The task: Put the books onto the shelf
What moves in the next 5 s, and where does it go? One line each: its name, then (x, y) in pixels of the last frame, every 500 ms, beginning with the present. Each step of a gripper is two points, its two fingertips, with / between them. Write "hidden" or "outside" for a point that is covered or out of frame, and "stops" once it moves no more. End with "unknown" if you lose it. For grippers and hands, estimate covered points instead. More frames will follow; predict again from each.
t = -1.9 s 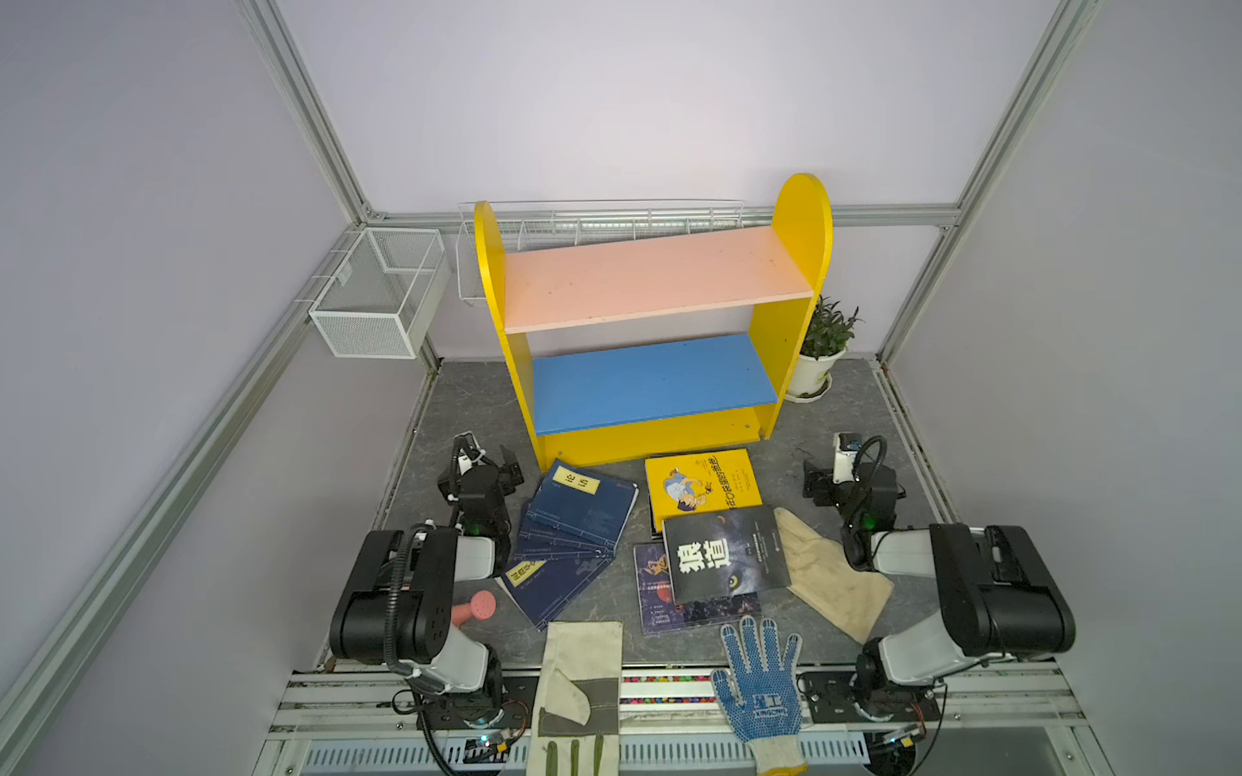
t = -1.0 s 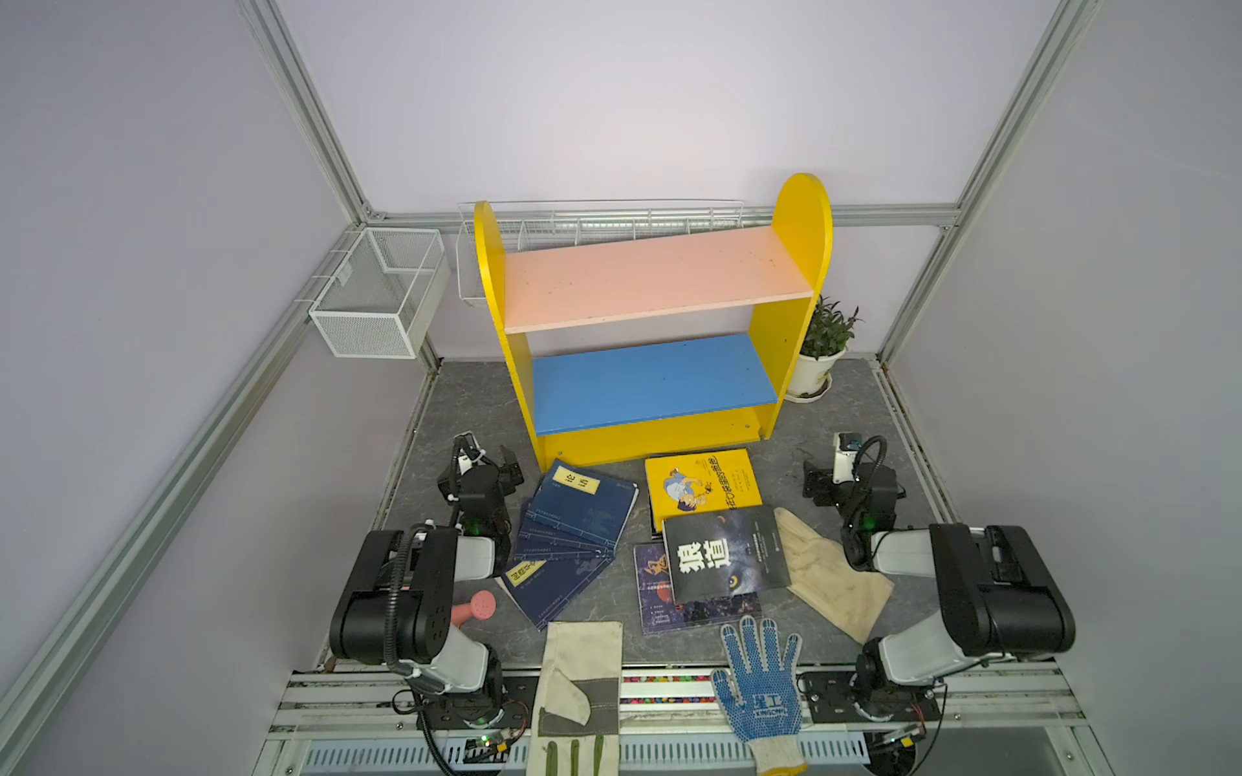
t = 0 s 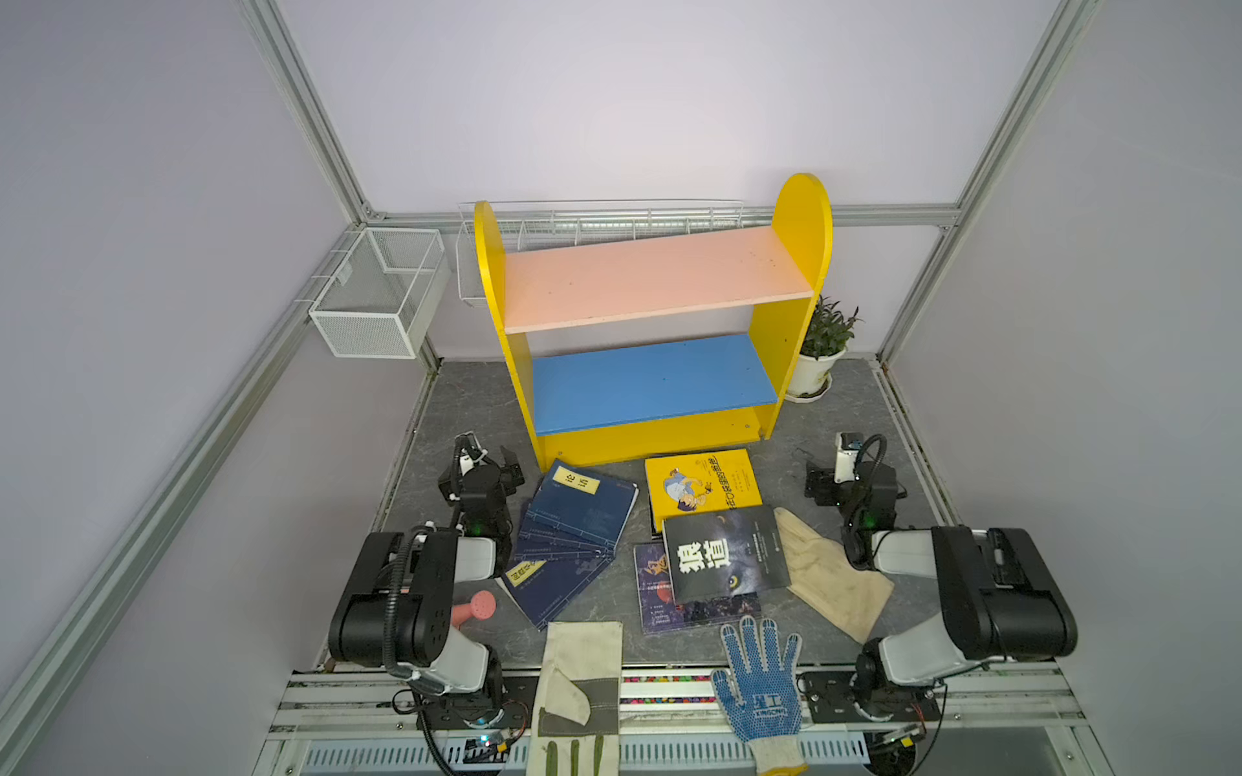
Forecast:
black book with white characters: (726, 553) (726, 553) (726, 553) (726, 553) (719, 551) (709, 541) (700, 532) (700, 478) (679, 406) (631, 382) (599, 386)
robot's left gripper: (454, 465)/(503, 450) (434, 474)/(481, 439) (542, 496)/(595, 493) (629, 510)/(673, 532) (649, 525)/(685, 547) (647, 530)/(679, 548) (642, 529)/(674, 544) (589, 477)/(637, 480) (491, 523)/(533, 488) (486, 532)/(527, 495) (486, 533)/(528, 497)
robot's right gripper: (808, 463)/(849, 463) (808, 439)/(843, 460) (782, 497)/(819, 519) (761, 550)/(797, 571) (753, 568)/(776, 579) (748, 543)/(763, 549) (745, 530)/(748, 531) (745, 495)/(748, 496) (724, 399)/(727, 400) (678, 383)/(681, 385) (632, 394)/(635, 396)

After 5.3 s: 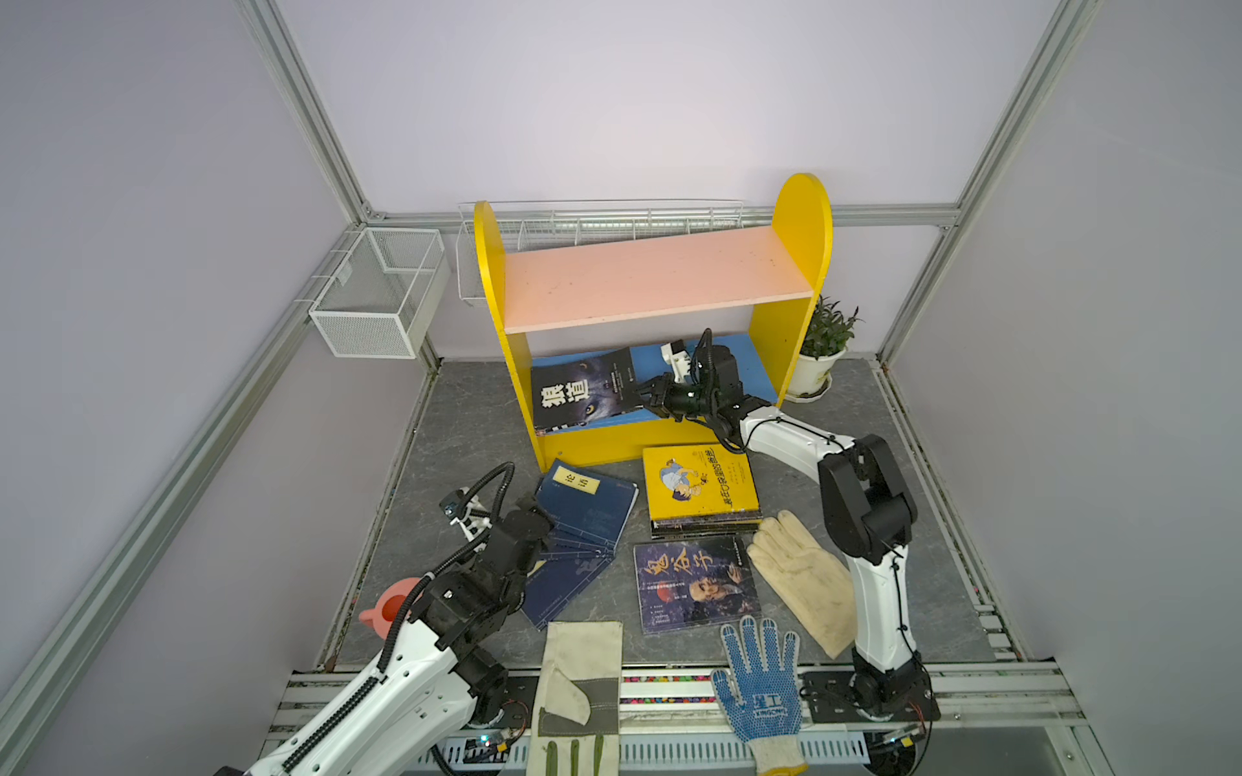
robot's left gripper: (487, 533)/(530, 497) (491, 531)/(534, 496) (495, 529)/(538, 495) (526, 520)/(572, 496) (591, 493)/(640, 487) (607, 492)/(654, 487) (621, 503)/(667, 502) (634, 502)/(679, 502) (640, 504)/(683, 505) (636, 507)/(668, 509) (655, 493)/(660, 493)
robot's right gripper: (628, 393)/(630, 395) (619, 392)/(635, 399) (652, 402)/(683, 404) (749, 481)/(776, 507) (739, 490)/(767, 514) (728, 470)/(759, 486) (723, 474)/(755, 484) (722, 484)/(754, 490) (707, 484)/(736, 487) (699, 485)/(726, 487) (698, 484)/(726, 485)

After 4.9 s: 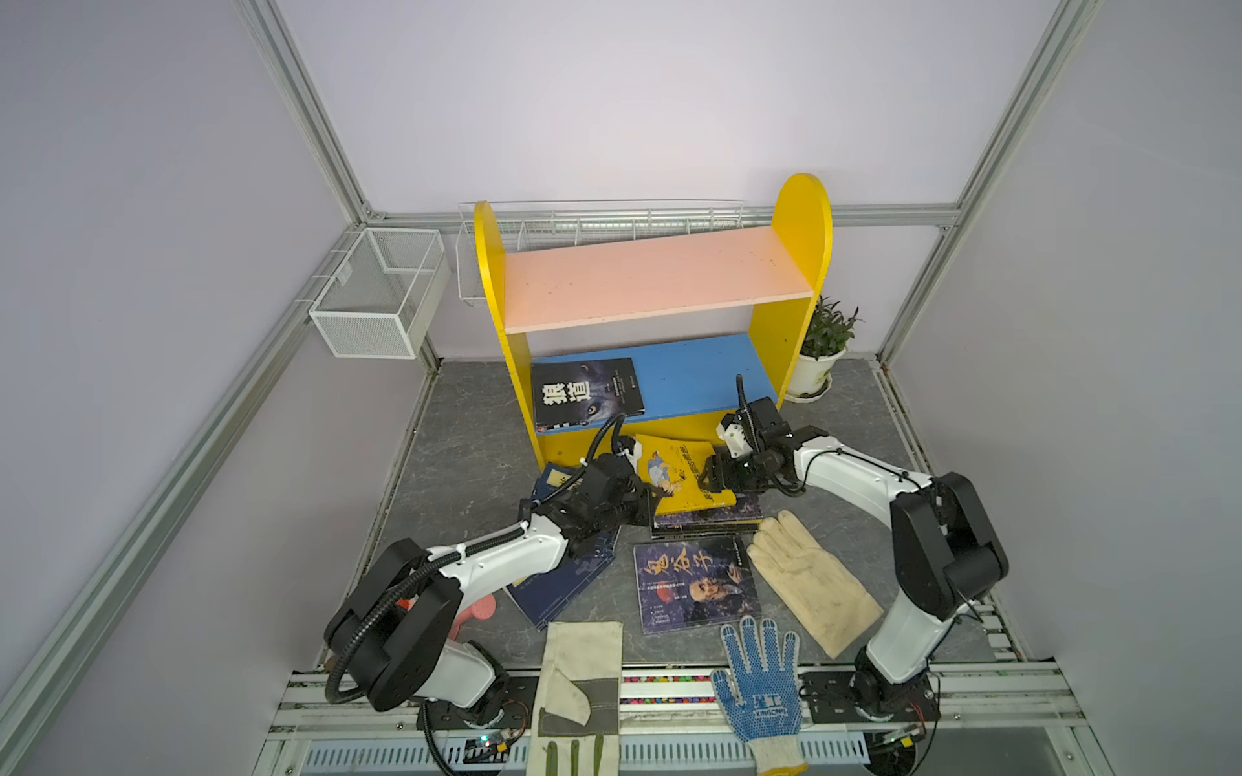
yellow cartoon book: (683, 475) (685, 458) (664, 438) (651, 421) (653, 409) (643, 391) (609, 372) (586, 380) stops
robot's left gripper: (650, 494)/(662, 495) (651, 479)/(655, 480) (625, 462)/(629, 462) (624, 458)/(629, 458) (550, 473)/(592, 452) (460, 554)/(491, 505) (458, 557)/(490, 508) (461, 557)/(493, 508) (464, 558)/(496, 510) stops
robot's right gripper: (698, 485)/(726, 486) (717, 460)/(742, 469) (706, 429)/(718, 437) (695, 430)/(697, 432) (701, 423)/(702, 425) (697, 389)/(698, 391) (644, 371)/(645, 373) (623, 381)/(625, 383) (623, 386)/(625, 389) (612, 394)/(636, 402) (617, 404)/(645, 403)

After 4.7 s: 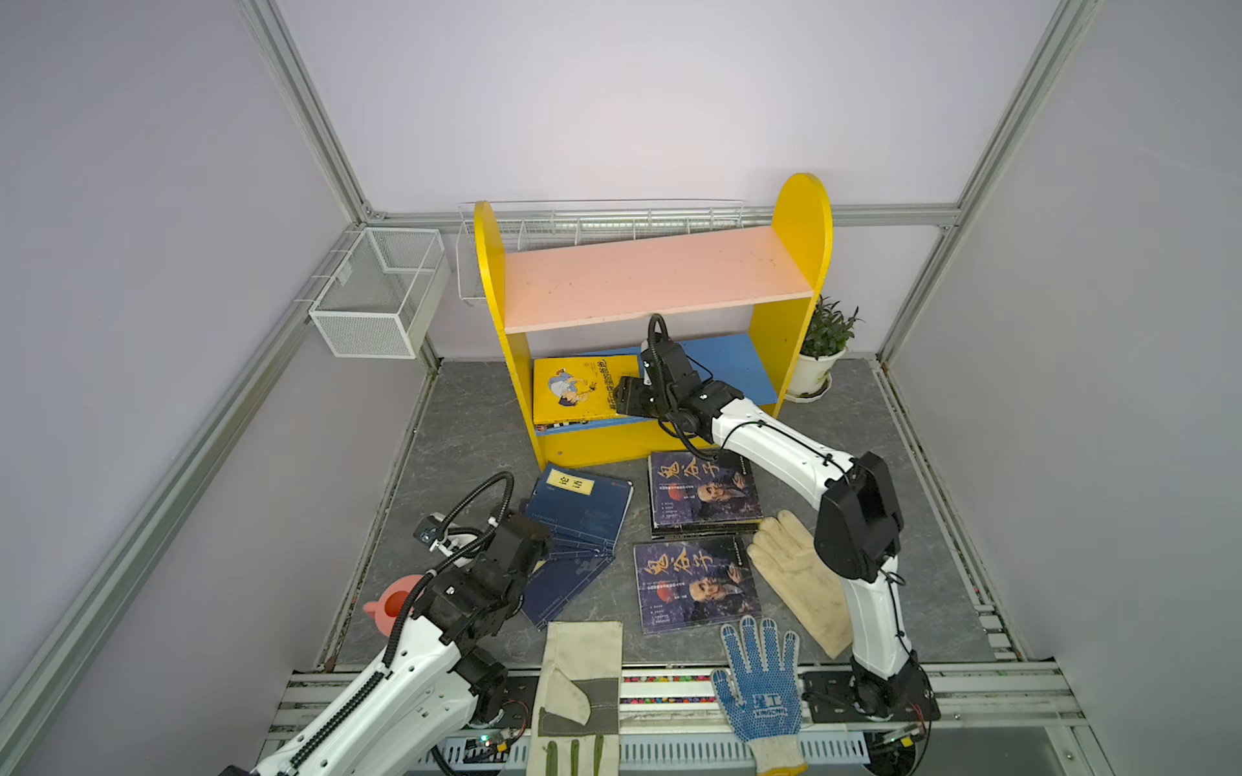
robot's left gripper: (469, 555)/(502, 508) (473, 551)/(507, 505) (474, 550)/(507, 504) (473, 552)/(507, 506) (474, 553)/(508, 507) (475, 549)/(510, 505) (499, 534)/(539, 497) (603, 496)/(650, 489) (630, 498)/(674, 496) (624, 497)/(660, 490) (633, 499)/(649, 496)
robot's right gripper: (614, 393)/(643, 396) (623, 419)/(653, 413) (626, 415)/(654, 404) (624, 420)/(649, 408) (628, 413)/(641, 406) (632, 423)/(658, 411) (739, 468)/(766, 485) (742, 477)/(770, 487) (733, 490)/(755, 494) (710, 484)/(730, 486) (712, 486)/(730, 489)

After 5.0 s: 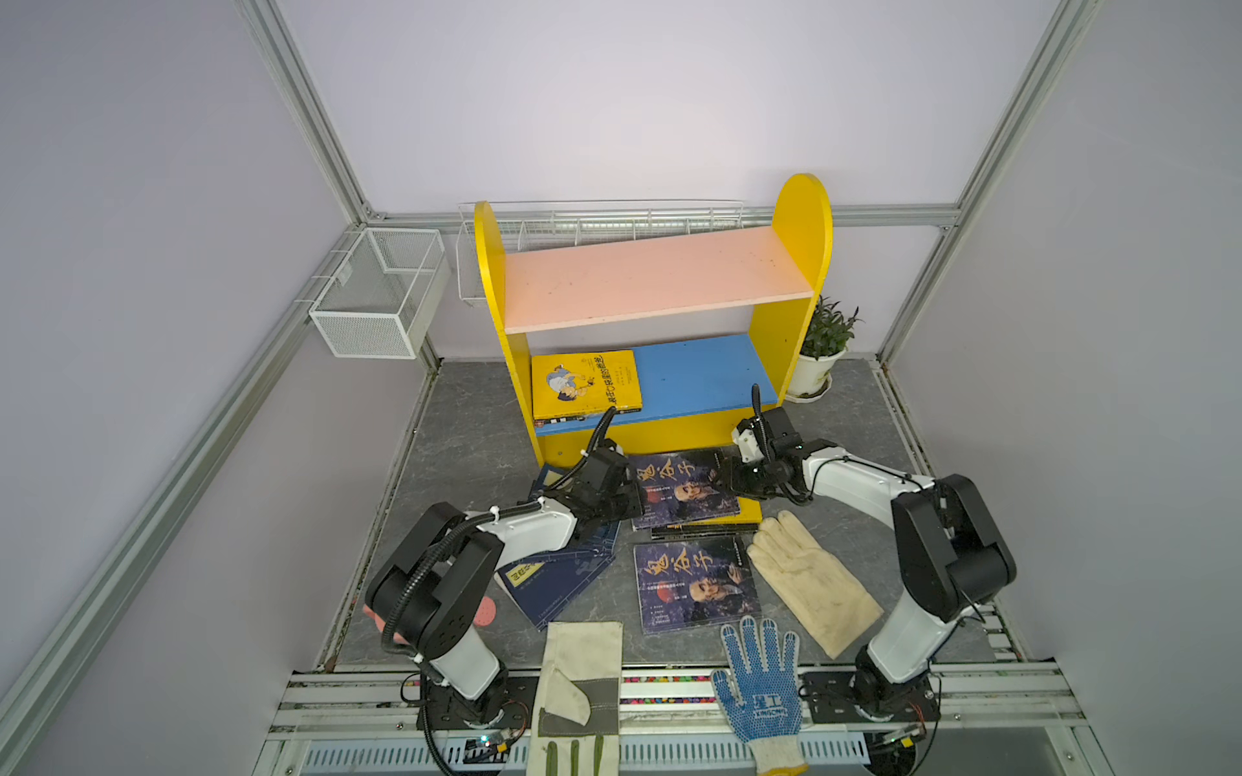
purple portrait book: (681, 487) (684, 474) (671, 452) (661, 432) (657, 427) (640, 399) (603, 367) (584, 367) (582, 371) stops
robot's left gripper: (634, 498)/(647, 496) (643, 478)/(647, 478) (628, 460)/(632, 460) (621, 451)/(625, 450) (586, 462)/(622, 447) (476, 548)/(509, 501) (469, 559)/(501, 511) (474, 558)/(507, 512) stops
robot's right gripper: (712, 486)/(730, 489) (711, 479)/(730, 485) (708, 460)/(724, 470) (705, 436)/(709, 443) (706, 428)/(707, 429) (695, 402)/(696, 404) (646, 369)/(648, 371) (626, 370)/(629, 373) (620, 373)/(623, 376) (613, 381)/(631, 387) (618, 384)/(644, 385)

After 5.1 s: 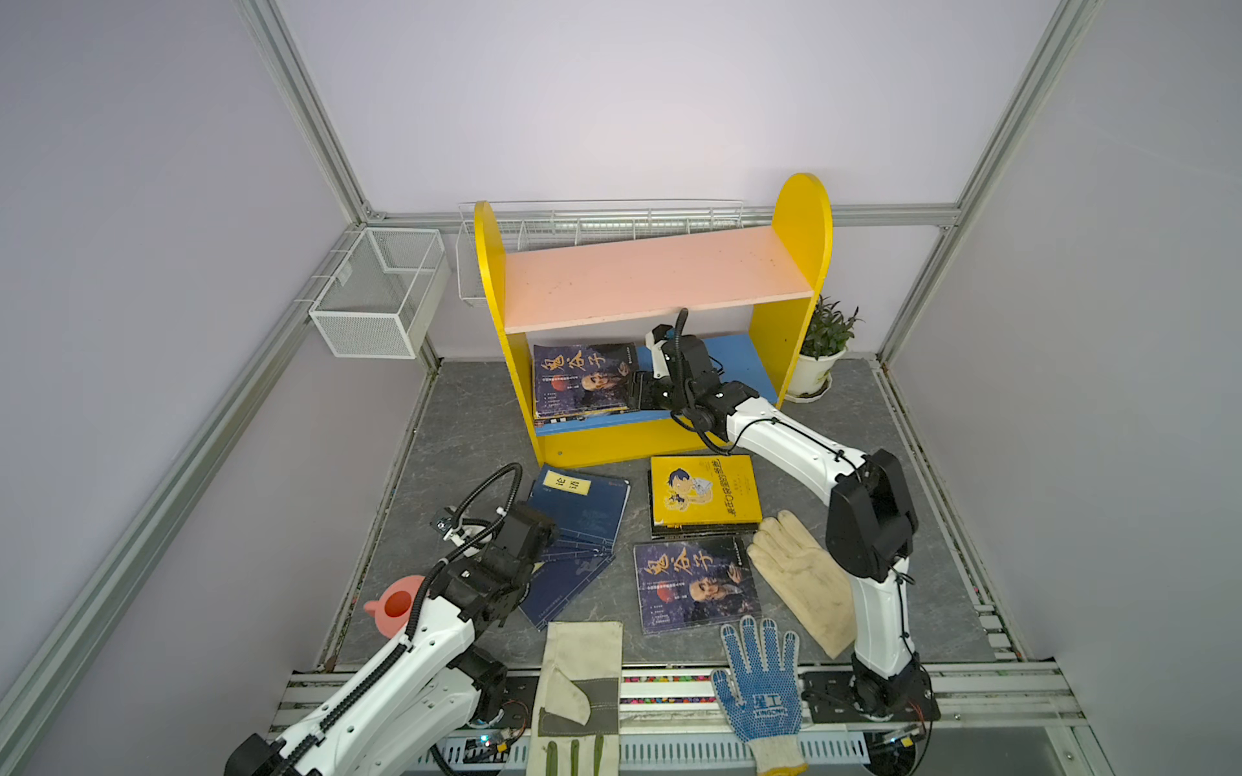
robot's left gripper: (478, 556)/(513, 511) (481, 551)/(517, 507) (502, 530)/(545, 496) (608, 489)/(655, 490) (647, 495)/(688, 503) (661, 499)/(698, 507) (660, 499)/(696, 506) stops
robot's right gripper: (619, 384)/(644, 385) (616, 387)/(639, 387) (635, 395)/(662, 393) (748, 481)/(771, 494) (748, 489)/(768, 502) (743, 492)/(762, 505) (743, 479)/(761, 489) (738, 483)/(759, 490) (737, 489)/(759, 495) (735, 480)/(758, 484) (740, 467)/(746, 468)

